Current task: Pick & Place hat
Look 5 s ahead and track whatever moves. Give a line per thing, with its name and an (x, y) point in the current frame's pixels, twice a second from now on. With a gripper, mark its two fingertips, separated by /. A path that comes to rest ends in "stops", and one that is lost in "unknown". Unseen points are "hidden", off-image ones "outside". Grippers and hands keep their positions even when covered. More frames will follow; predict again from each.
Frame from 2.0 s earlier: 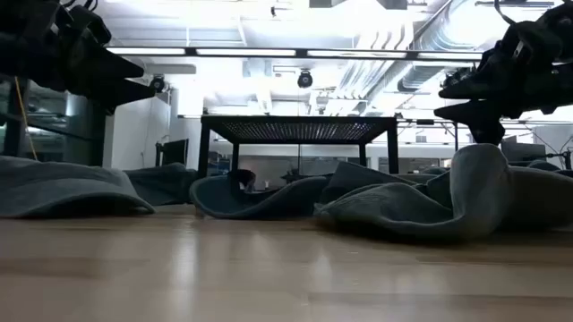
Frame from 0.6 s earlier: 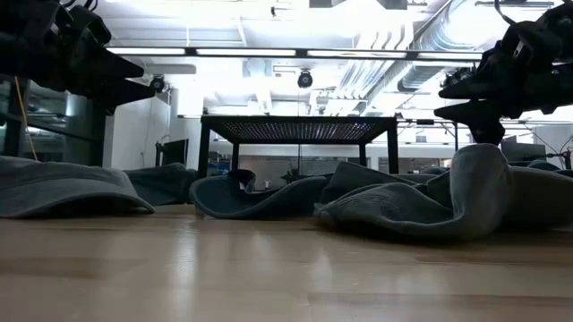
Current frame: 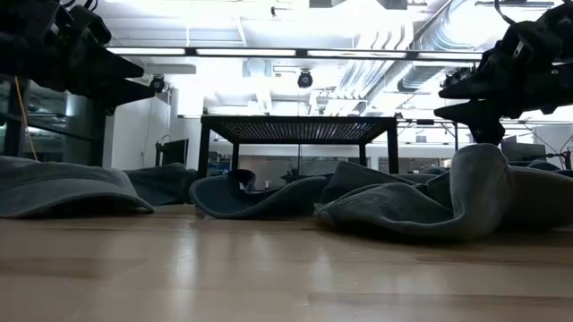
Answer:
robot's left gripper: (155, 94)/(143, 75) (155, 92)/(143, 73) (144, 85)/(121, 59) (145, 82)/(131, 44) (159, 91)/(160, 61) (167, 75)/(175, 56) (187, 57)/(197, 48) (180, 97)/(194, 93) (172, 129)/(188, 128) (158, 140)/(183, 146) (158, 159)/(187, 164)

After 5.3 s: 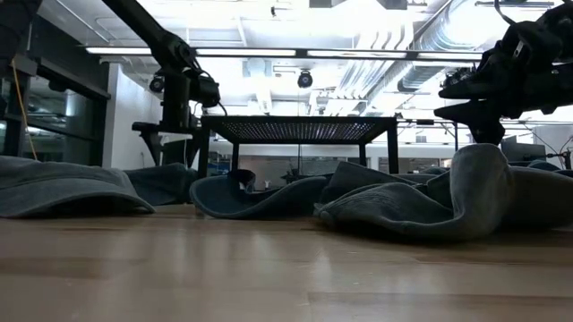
dark blue-grey baseball cap: (162, 185) (162, 185) (162, 186) (161, 186) (161, 186) (160, 182) (163, 164) (163, 134) (171, 102) (206, 80) (243, 76)
robot's left gripper: (159, 163)/(188, 166) (158, 165)/(184, 169) (156, 168)/(173, 171) (156, 182)/(182, 184) (160, 186)/(170, 187) (168, 176)/(169, 176) (166, 140)/(166, 140) (162, 103)/(162, 103) (178, 74)/(178, 74) (205, 44)/(205, 44) (241, 46)/(241, 46)

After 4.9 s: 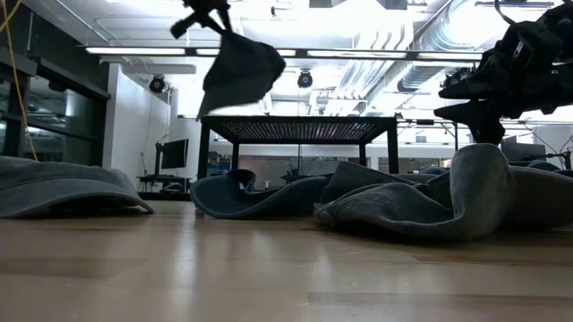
dark blue-grey baseball cap: (241, 73) (253, 89) (255, 96) (256, 104) (263, 103) (269, 103) (272, 103) (268, 104) stops
robot's left gripper: (235, 44)/(235, 44) (254, 61)/(254, 61) (268, 77)/(268, 77) (262, 91)/(262, 91) (268, 97)/(268, 97) (280, 102)/(288, 97) (273, 105)/(284, 101) (260, 108)/(271, 104) (257, 89)/(268, 86) (223, 75)/(229, 73) (203, 97)/(211, 92)

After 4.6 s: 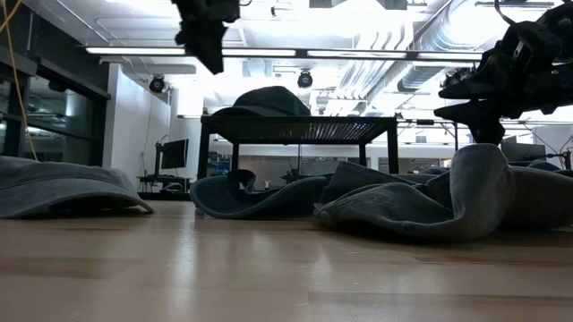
robot's left gripper: (214, 75)/(219, 73) (196, 105)/(205, 100) (198, 123)/(208, 116) (201, 133)/(210, 125) (207, 135)/(215, 126) (213, 129)/(220, 118) (220, 117)/(226, 104) (237, 78)/(238, 63) (235, 91)/(232, 94) (234, 95)/(228, 102) (238, 103)/(233, 111)

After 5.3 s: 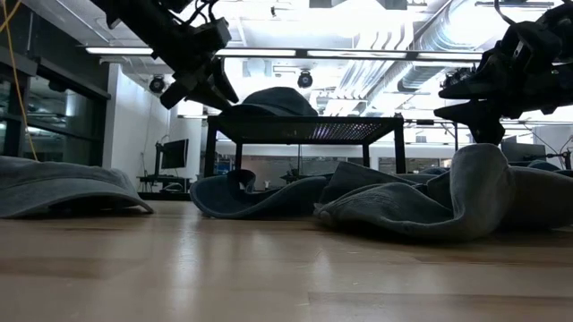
robot's left gripper: (237, 102)/(233, 110) (236, 105)/(233, 111) (232, 106)/(231, 107) (235, 73)/(235, 73) (249, 73)/(249, 73) (250, 82)/(250, 82) (260, 84)/(260, 84) (257, 93)/(257, 93) (253, 95)/(253, 95) stops

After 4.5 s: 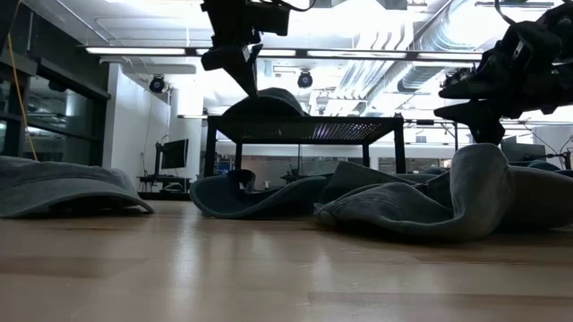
robot's left gripper: (253, 96)/(253, 96) (253, 94)/(252, 97) (255, 75)/(252, 83) (192, 43)/(197, 43) (130, 43)/(143, 39) (102, 67)/(116, 66) (112, 130)/(128, 125) (140, 151)/(163, 143) (105, 161)/(123, 155) (84, 144)/(102, 142) (63, 116)/(96, 121)

